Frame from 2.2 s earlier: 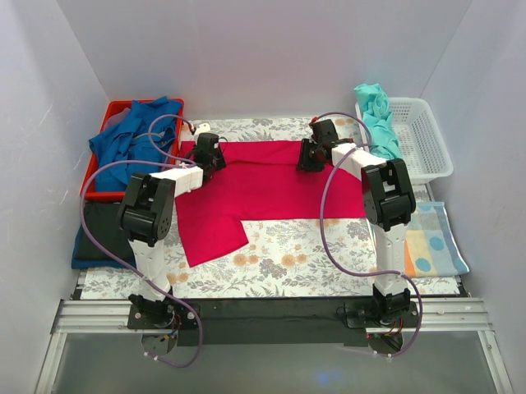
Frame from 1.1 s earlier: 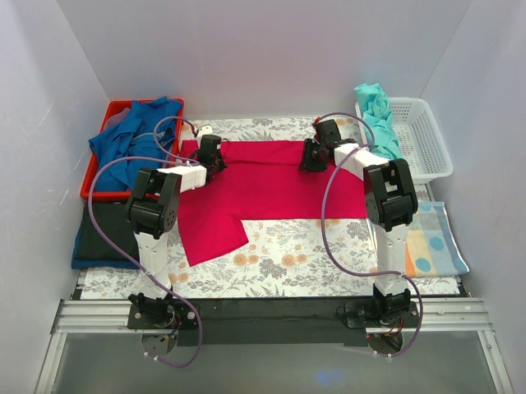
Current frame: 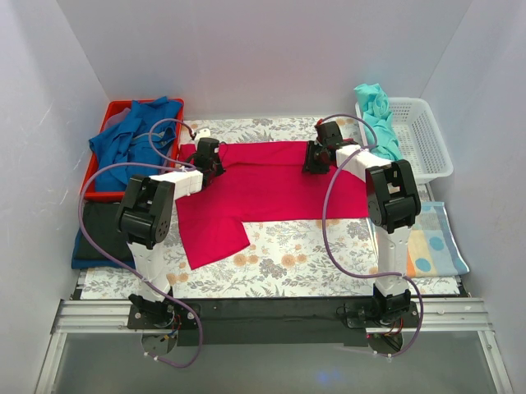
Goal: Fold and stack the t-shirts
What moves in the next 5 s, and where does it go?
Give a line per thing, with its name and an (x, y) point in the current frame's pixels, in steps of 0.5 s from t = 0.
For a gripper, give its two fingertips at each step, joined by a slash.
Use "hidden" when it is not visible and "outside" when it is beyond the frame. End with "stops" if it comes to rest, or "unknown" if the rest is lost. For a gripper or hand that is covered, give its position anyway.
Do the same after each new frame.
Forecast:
red t-shirt: (265, 190) (265, 190) (265, 190) (265, 190) (265, 191) (265, 192) (265, 193) (266, 193) (269, 192) (270, 185) (271, 181)
robot's left gripper: (215, 167)/(218, 166) (216, 167)/(218, 167) (219, 169)/(221, 169) (226, 181)/(227, 181) (233, 190)/(235, 189) (235, 195)/(236, 194) (227, 184)/(233, 184) (210, 154)/(212, 154) (219, 159)/(221, 159) (224, 144)/(228, 143) (214, 145)/(222, 143)
robot's right gripper: (304, 171)/(310, 172) (304, 171)/(310, 172) (304, 171)/(310, 172) (304, 171)/(310, 172) (303, 171)/(310, 172) (303, 171)/(309, 172) (303, 166)/(311, 167) (312, 155)/(322, 156) (326, 154)/(335, 155) (332, 149)/(341, 151) (334, 144)/(345, 146)

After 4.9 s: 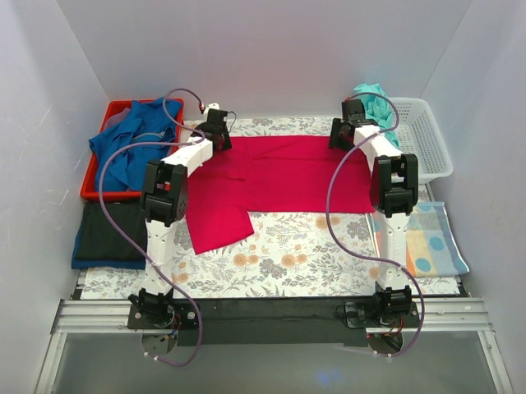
robot's left gripper: (217, 147)/(225, 145) (208, 167)/(216, 165) (204, 172)/(211, 170) (201, 163)/(209, 161) (189, 169)/(198, 166) (193, 178)/(200, 175) (196, 177)/(202, 175) (199, 174)/(201, 173) (196, 176)/(198, 175) (189, 195)/(197, 191) (187, 226)/(198, 221)
robot's right gripper: (332, 148)/(343, 149) (332, 142)/(343, 143) (314, 161)/(324, 162) (306, 160)/(316, 160) (302, 162)/(312, 162) (303, 163)/(313, 162) (304, 163)/(314, 163) (303, 165)/(313, 165) (301, 169)/(310, 168) (301, 169)/(310, 169) (302, 175)/(312, 174)

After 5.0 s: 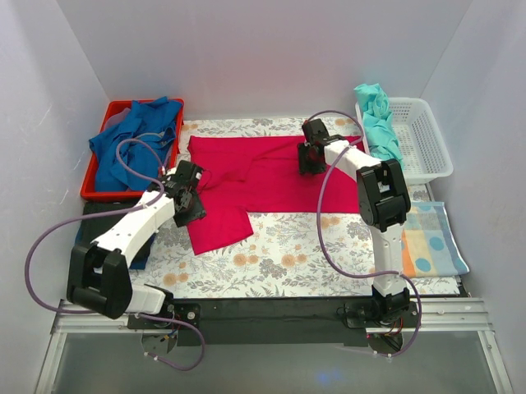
robot's left gripper: (188, 223)/(199, 219) (188, 243)/(200, 236) (192, 254)/(203, 247) (199, 251)/(201, 250) (190, 227)/(192, 226) (183, 231)/(184, 230) (178, 234)/(179, 232) (178, 235)/(179, 233) (175, 237)/(176, 236) (181, 216)/(182, 215) (174, 183)/(176, 182)
robot's right gripper: (302, 174)/(312, 174) (305, 178)/(315, 178) (308, 181)/(318, 180) (309, 183)/(319, 182) (341, 196)/(352, 197) (361, 204)/(374, 206) (365, 210)/(378, 213) (366, 216)/(369, 217) (369, 218)/(369, 218) (369, 202)/(369, 202) (365, 186)/(365, 186)

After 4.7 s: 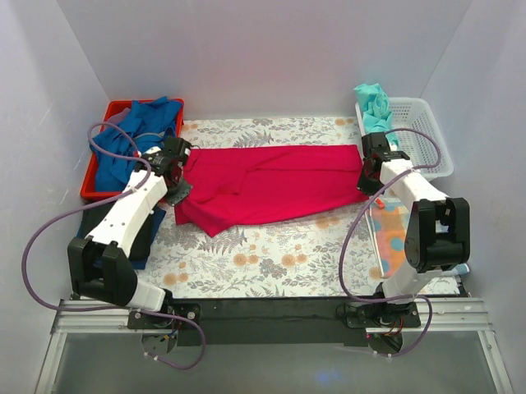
red t-shirt: (266, 184) (267, 179) (269, 174) (269, 172) (269, 172) (269, 172) (269, 172) (277, 175) (282, 176) stops
robot's left gripper: (179, 202)/(180, 201) (175, 178)/(176, 177) (175, 161)/(176, 160) (178, 155)/(179, 154) (181, 157)/(190, 151) (184, 170)/(193, 164) (195, 191)/(205, 186) (186, 212)/(196, 206) (188, 199)/(199, 193) (195, 190)/(205, 184) (190, 210)/(200, 204)
robot's right gripper: (367, 194)/(367, 194) (365, 182)/(365, 182) (362, 172)/(362, 172) (358, 164)/(358, 164) (349, 154)/(360, 158) (317, 167)/(328, 168) (316, 179)/(327, 180) (326, 183)/(336, 184) (336, 185)/(346, 187) stops

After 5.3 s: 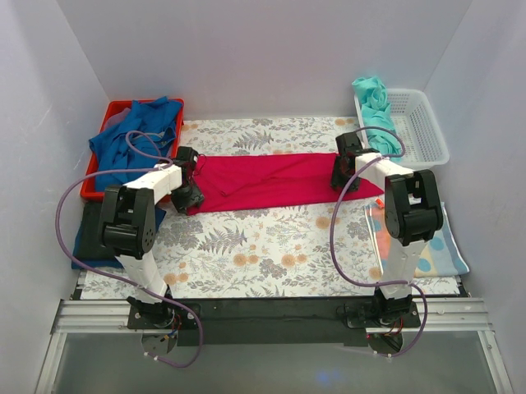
red t-shirt: (281, 181) (279, 192) stops
robot's left gripper: (186, 214)/(196, 209) (175, 225)/(187, 220) (205, 183)/(217, 177) (217, 206)/(230, 201) (223, 201)/(229, 199) (227, 191)/(229, 191) (236, 180)/(238, 180) (239, 172)/(241, 171) (223, 165)/(235, 164) (213, 198)/(223, 196) (209, 193)/(218, 190)
robot's right gripper: (337, 189)/(347, 191) (339, 197)/(349, 199) (336, 173)/(347, 175) (336, 177)/(347, 179) (336, 184)/(347, 186) (338, 184)/(349, 185) (338, 187)/(349, 188) stops

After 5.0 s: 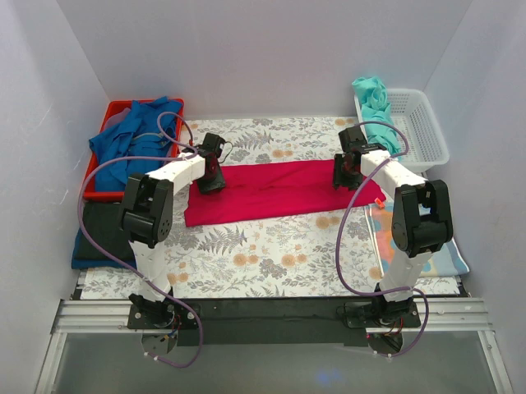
red t-shirt: (279, 192) (279, 191) (279, 190) (279, 190) (277, 179) (270, 167) (270, 166) (270, 176) (274, 193) stops
robot's left gripper: (209, 194)/(218, 191) (213, 171)/(222, 169) (211, 160)/(220, 158) (206, 190)/(215, 187) (202, 174)/(210, 169) (210, 144)/(216, 139) (211, 130)/(218, 125) (210, 126)/(217, 121) (210, 130)/(218, 126) (209, 133)/(217, 129) (219, 158)/(227, 153)
robot's right gripper: (337, 189)/(347, 190) (337, 189)/(348, 190) (337, 189)/(347, 190) (336, 191)/(347, 192) (335, 189)/(346, 190) (331, 188)/(341, 188) (328, 185)/(338, 185) (320, 208)/(330, 207) (316, 244)/(327, 242) (313, 224)/(325, 222) (318, 187)/(332, 184)

